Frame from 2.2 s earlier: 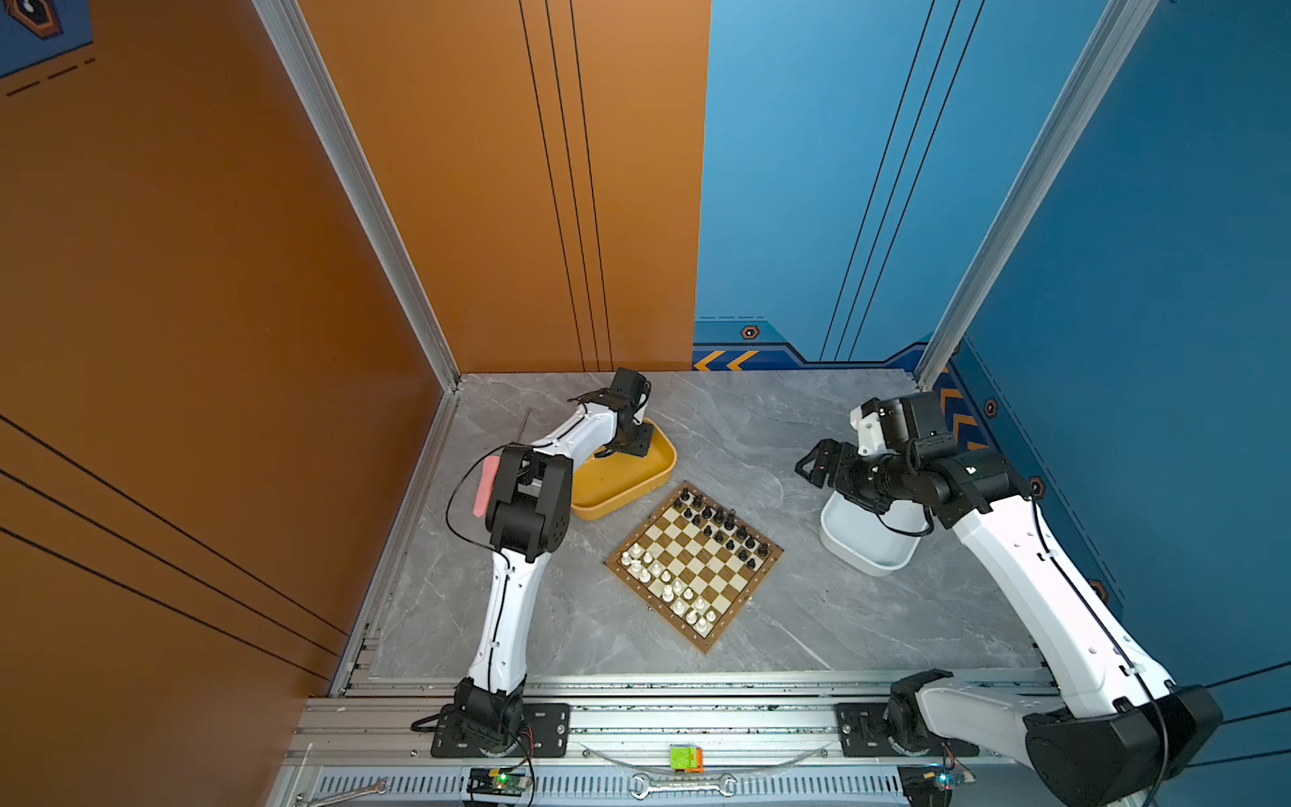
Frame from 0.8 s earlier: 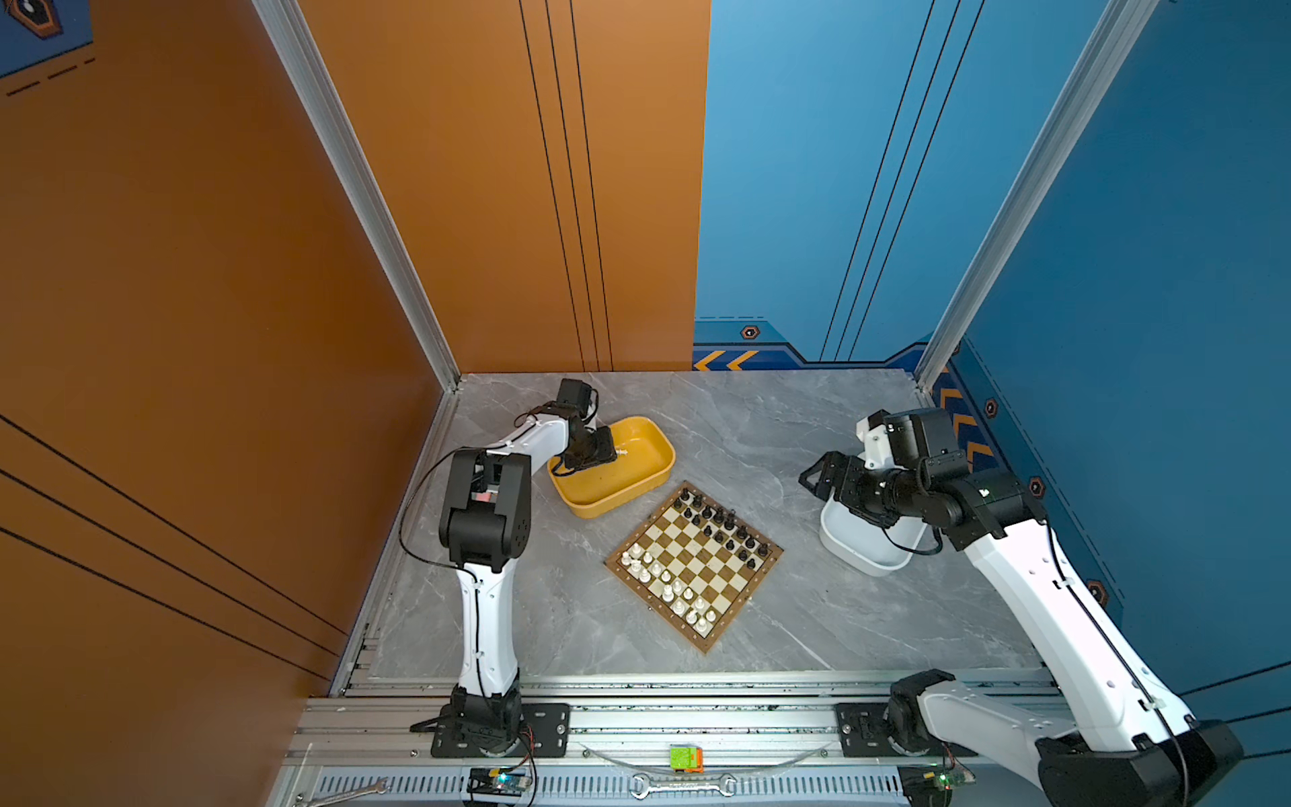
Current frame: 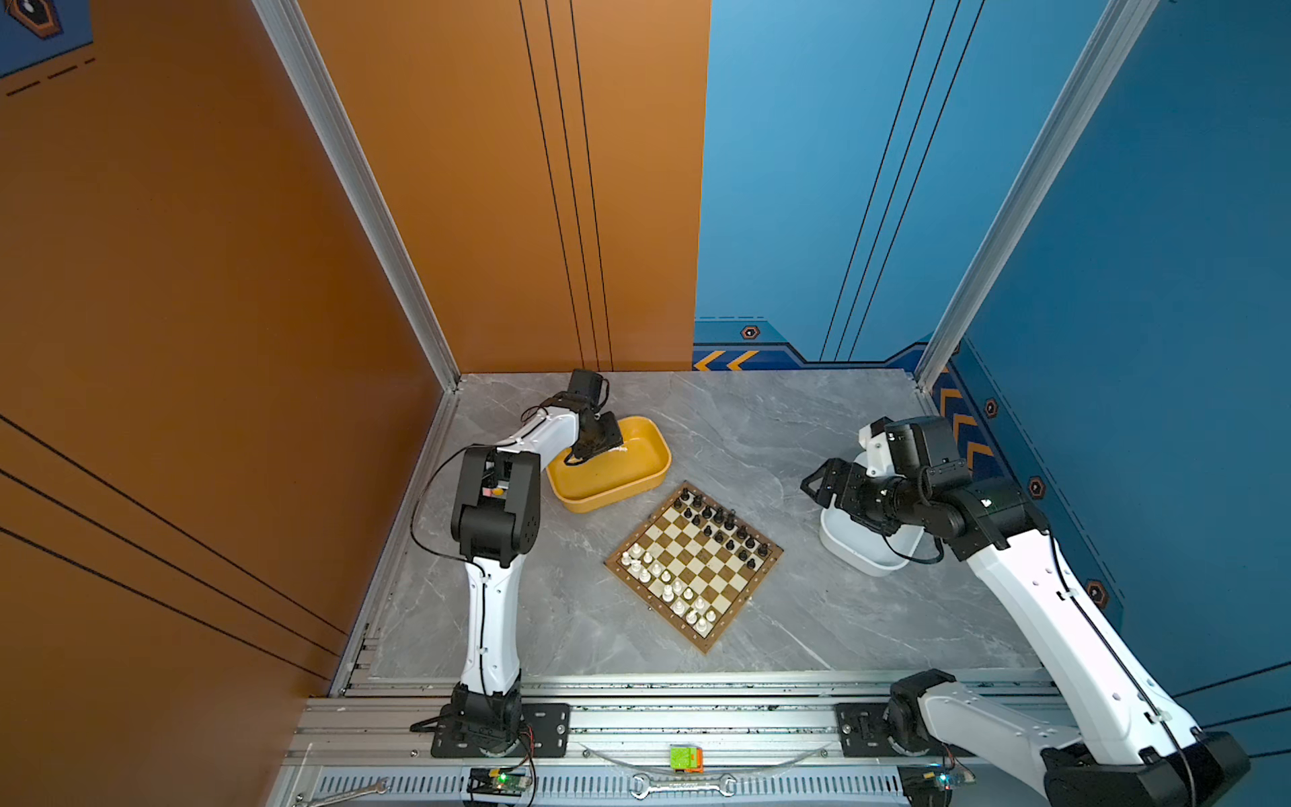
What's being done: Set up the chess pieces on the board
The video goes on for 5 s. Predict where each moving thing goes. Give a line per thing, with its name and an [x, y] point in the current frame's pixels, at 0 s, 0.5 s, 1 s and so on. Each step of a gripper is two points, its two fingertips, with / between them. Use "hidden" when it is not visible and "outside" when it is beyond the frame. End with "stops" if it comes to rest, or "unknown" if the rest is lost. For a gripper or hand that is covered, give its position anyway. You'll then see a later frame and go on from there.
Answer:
white chess piece: [621, 448] [614, 471] hidden hidden hidden hidden [571, 466] [571, 473] [575, 480] hidden [566, 472]
robot's left gripper: [602, 448]/[620, 439] [604, 449]/[615, 445] [602, 453]/[614, 448] [581, 470]/[599, 468] [573, 497]/[599, 498] [586, 505]/[614, 511] [606, 489]/[611, 490] [606, 466]/[622, 466] [591, 463]/[615, 465] [568, 468]/[591, 473] [565, 451]/[586, 457]

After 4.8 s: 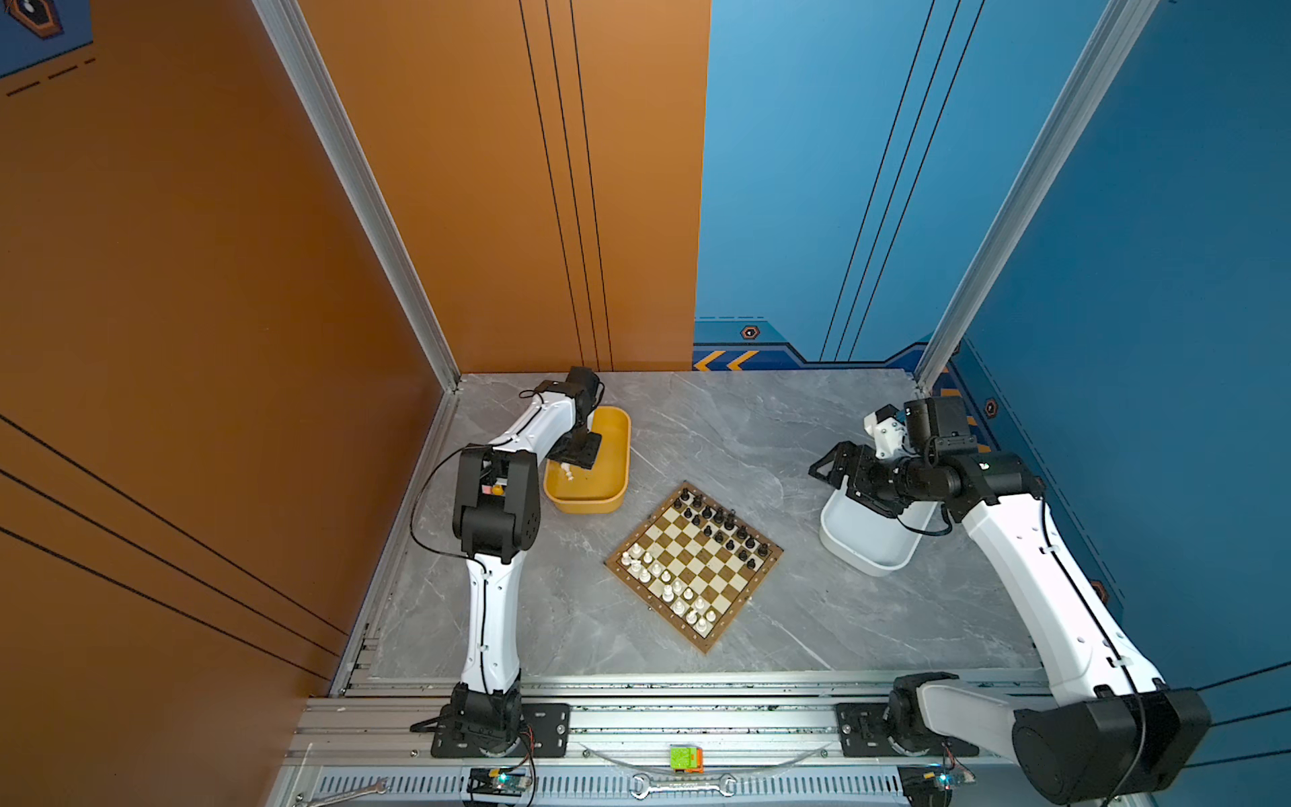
white chess piece: [567, 472] [563, 472] [565, 474] [565, 474] [563, 472] [561, 470] [578, 447] [592, 434] [601, 426] [609, 422] [613, 423]
robot's left gripper: [564, 460]/[586, 466] [561, 457]/[583, 462] [560, 468]/[576, 467] [559, 476]/[574, 474] [559, 469]/[571, 467] [561, 466]/[568, 465] [579, 447]/[585, 444] [595, 415]/[602, 411] [596, 422]/[602, 416] [607, 411]/[613, 406] [612, 409]/[618, 403]
robot's right gripper: [811, 471]/[846, 492] [809, 471]/[845, 493] [807, 472]/[843, 494] [817, 469]/[852, 491] [818, 468]/[854, 491] [820, 468]/[855, 491] [801, 494]/[838, 513] [697, 472]/[721, 477] [633, 448]/[645, 449] [621, 420]/[624, 430] [614, 418]/[616, 427]

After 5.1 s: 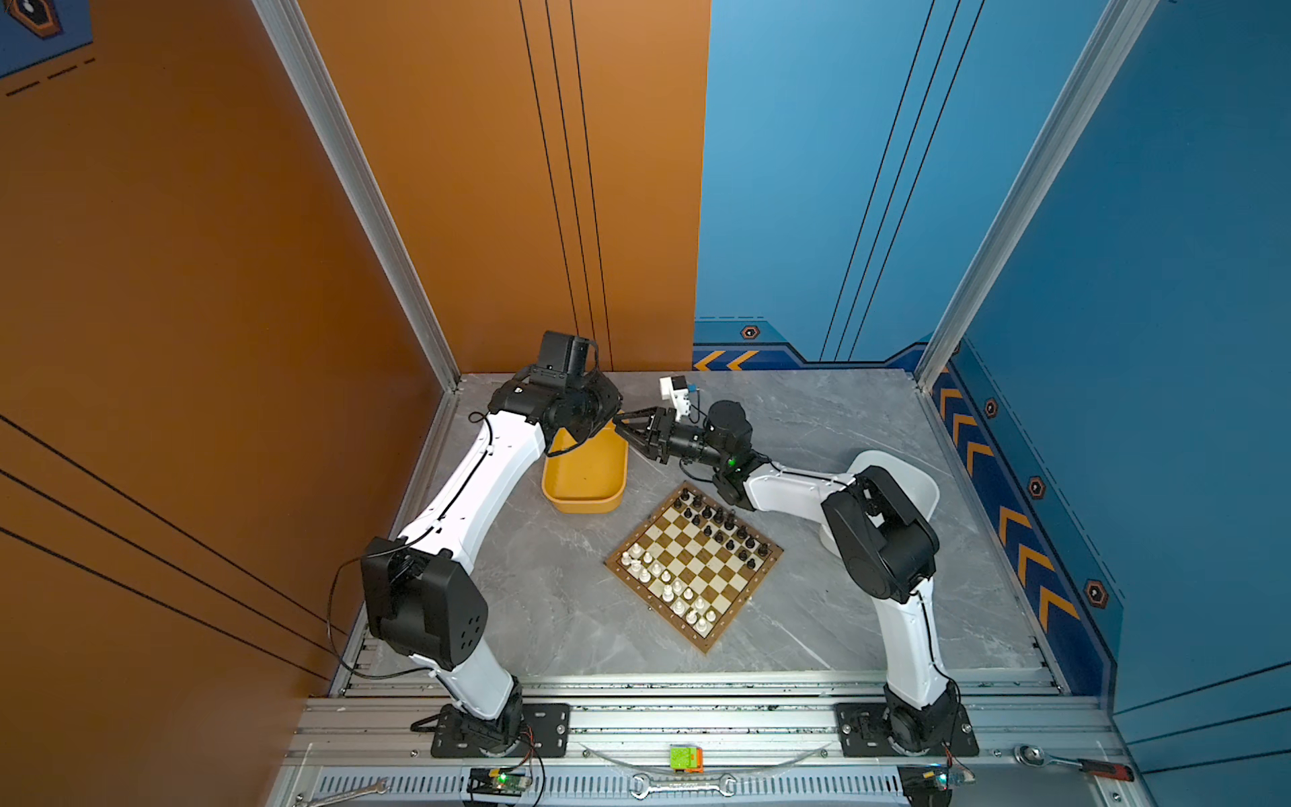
white chess piece: [613, 424] hidden hidden [621, 428] [629, 424] [657, 453] [691, 499] [682, 541] hidden hidden hidden
robot's left gripper: [615, 409]/[620, 403] [619, 410]/[625, 403] [619, 409]/[625, 403] [621, 415]/[627, 409] [614, 418]/[631, 400] [570, 423]/[586, 402] [551, 478]/[574, 460] [524, 504]/[553, 489] [503, 540]/[534, 524] [490, 551]/[524, 535] [526, 559]/[556, 541]
robot's right gripper: [615, 418]/[617, 427] [617, 417]/[619, 425] [620, 421]/[621, 425] [622, 428]/[623, 431] [628, 431]/[630, 434] [660, 463]/[665, 465] [706, 512]/[713, 512] [695, 554]/[702, 551] [676, 575]/[682, 570] [671, 578]/[677, 572] [665, 570]/[670, 564]

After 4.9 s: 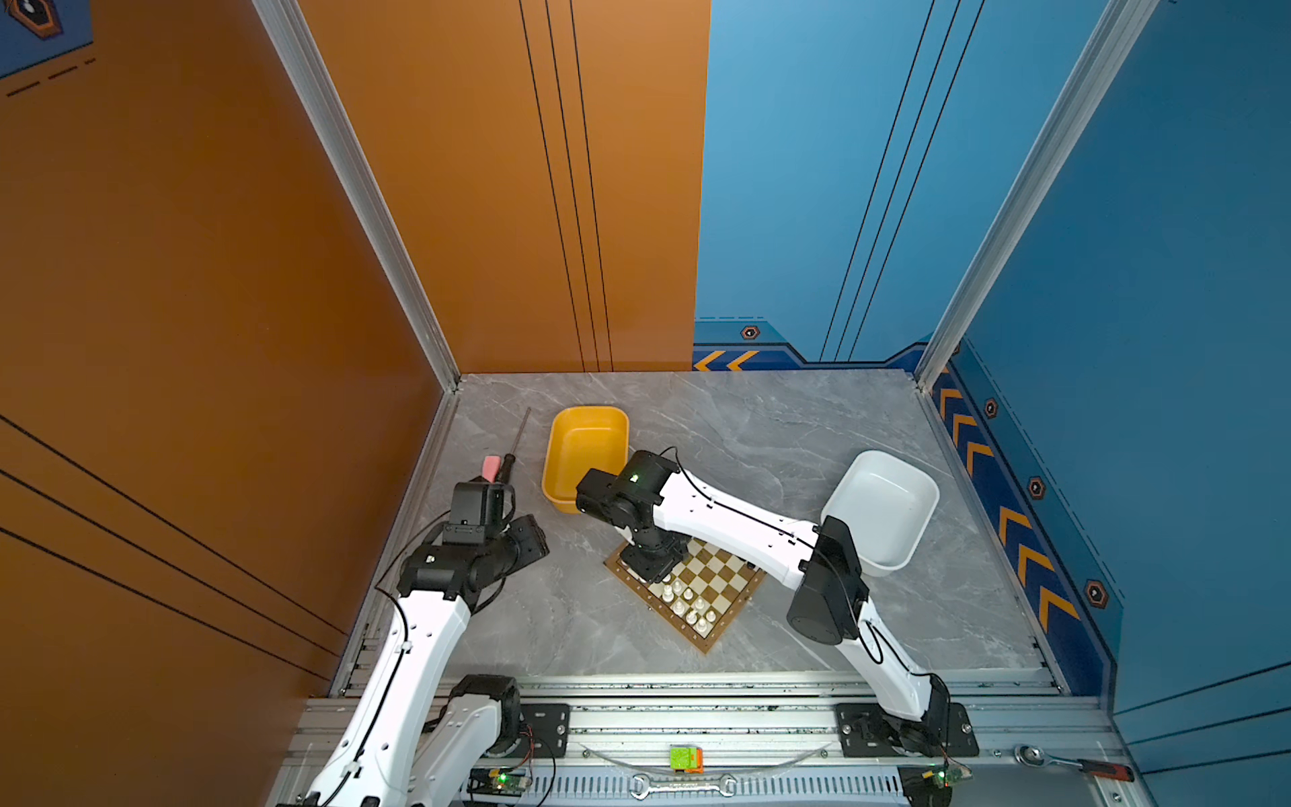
robot's left gripper: [512, 552]/[543, 536] [555, 560]/[578, 542] [548, 570]/[571, 551] [538, 565]/[565, 546] [513, 551]/[547, 533] [525, 542]/[553, 522] [570, 532]/[586, 512] [620, 521]/[632, 508] [638, 530]/[647, 518] [653, 524]/[659, 516] [658, 524]/[662, 518]
robot's right gripper: [665, 571]/[671, 565] [664, 572]/[670, 566] [664, 580]/[669, 572] [665, 580]/[669, 572] [661, 573]/[665, 566] [663, 557]/[668, 550] [667, 541]/[674, 535] [659, 549]/[665, 543] [663, 544]/[669, 538] [665, 537]/[672, 532] [667, 530]/[674, 525]

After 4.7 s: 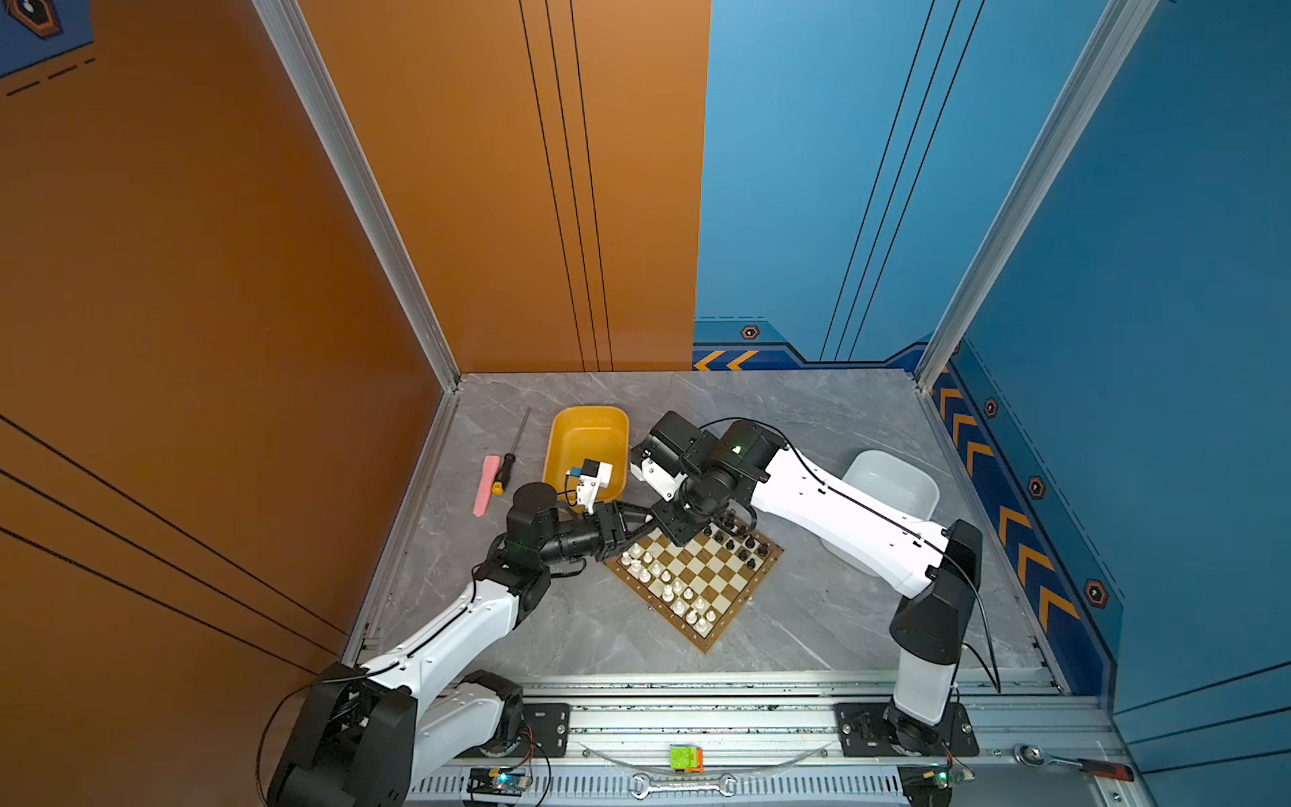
white chess piece: hidden hidden hidden hidden hidden [670, 500] [670, 492] [682, 466] stops
robot's left gripper: [657, 524]/[662, 517] [658, 522]/[662, 517] [661, 514]/[664, 509] [666, 513]/[668, 509] [666, 512]/[668, 509] [661, 501]/[664, 498] [661, 488]/[663, 484] [679, 465]/[679, 460] stops
robot's right gripper: [666, 532]/[672, 527] [667, 531]/[674, 526] [672, 531]/[678, 526] [676, 526]/[682, 521] [673, 528]/[682, 521] [689, 527]/[711, 514] [699, 483]/[712, 487] [689, 465]/[697, 470] stops

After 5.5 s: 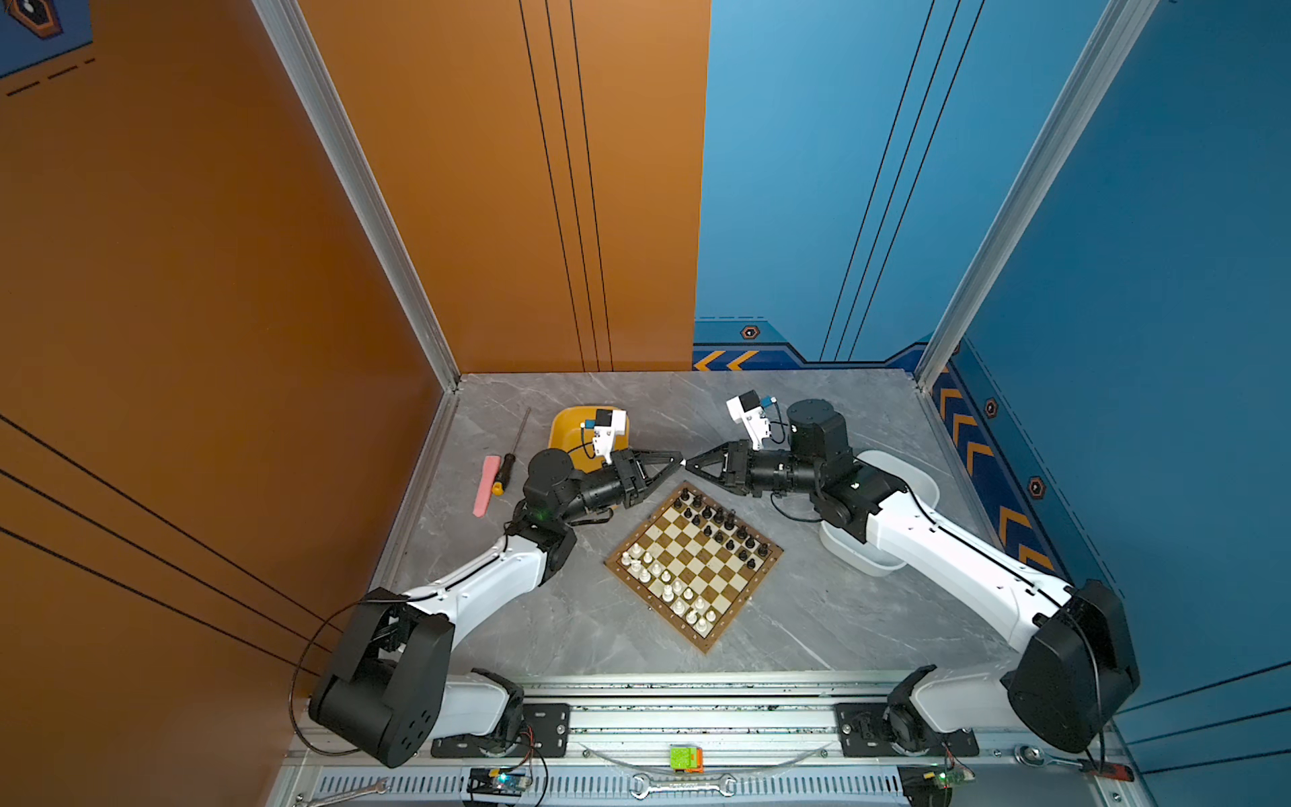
white chess piece: [682, 462] [680, 462] [678, 470] [668, 511] [664, 543] [660, 564] hidden hidden hidden hidden hidden
robot's left gripper: [681, 462]/[682, 459] [679, 462]/[680, 458] [664, 468]/[669, 458] [572, 482]/[596, 462] [534, 530]/[570, 507] [518, 536]/[560, 513] stops
robot's right gripper: [686, 465]/[691, 469] [684, 466]/[687, 468] [688, 475]/[691, 477] [686, 512]/[691, 513] [670, 545]/[676, 544] [659, 570]/[664, 567] [661, 571]/[666, 568] [660, 577]/[664, 574] stops

